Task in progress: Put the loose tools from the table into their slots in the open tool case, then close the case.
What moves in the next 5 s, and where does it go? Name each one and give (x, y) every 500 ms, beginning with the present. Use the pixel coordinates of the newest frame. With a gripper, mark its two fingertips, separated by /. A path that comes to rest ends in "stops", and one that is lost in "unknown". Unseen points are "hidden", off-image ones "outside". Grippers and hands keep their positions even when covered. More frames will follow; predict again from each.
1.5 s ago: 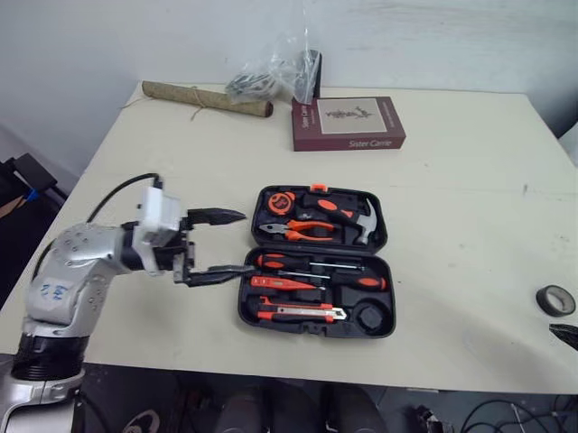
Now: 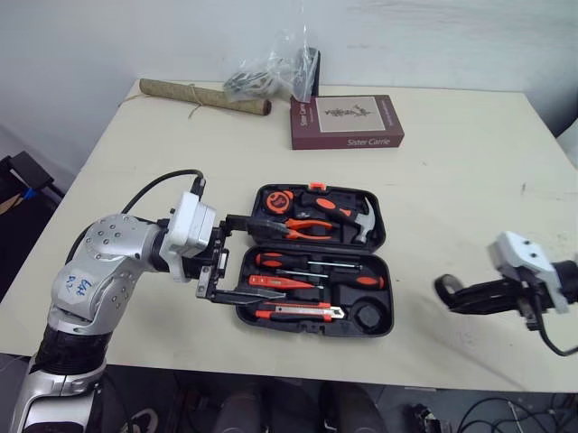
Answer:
black tape roll: (449, 290) (424, 297) (399, 304) (375, 311) (376, 313) (378, 314) (380, 315) (379, 318) (374, 323) (370, 327) (370, 329)
left gripper: (289, 230)/(285, 295) (284, 238)/(280, 301) (280, 246)/(275, 308) (275, 254)/(270, 314) (274, 256)/(269, 315) (258, 251)/(255, 289) (238, 244)/(237, 257) (227, 232)/(232, 239) (222, 217)/(235, 229) (217, 202)/(237, 219) (238, 211)/(250, 220)
right gripper: (449, 300)/(449, 309) (423, 306)/(424, 315) (398, 312)/(399, 322) (372, 318)/(375, 328) (359, 312)/(363, 322) (373, 289)/(375, 297) (394, 263)/(394, 268) (407, 250)/(402, 255) (416, 245)/(403, 254) (425, 240)/(403, 252) (400, 239)/(385, 246)

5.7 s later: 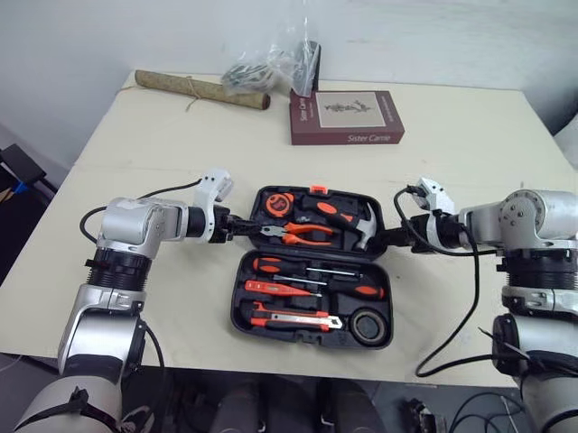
black tape roll: (368, 326) (372, 308) (372, 299) hidden hidden hidden hidden hidden hidden hidden hidden
black tool case with orange latch: (312, 269) (320, 244) (324, 246) (325, 267) (325, 274) (323, 270) (322, 266) (323, 266) (324, 267) (319, 267) (315, 263)
left gripper: (256, 226)/(262, 228) (253, 208)/(259, 213) (245, 212)/(252, 224) (207, 218)/(222, 242) (202, 222)/(218, 246) (232, 231)/(240, 244) (262, 239)/(262, 243) (331, 248)/(331, 252) (337, 260)/(337, 263) (332, 259)/(332, 262) (333, 257)/(332, 261)
right gripper: (378, 235)/(371, 239) (387, 220)/(380, 222) (399, 223)/(388, 228) (427, 254)/(409, 279) (428, 271)/(411, 299) (403, 270)/(394, 286) (377, 270)/(377, 272) (383, 274)/(382, 277) (358, 288)/(357, 292) (363, 307)/(362, 310) (348, 279)/(347, 283)

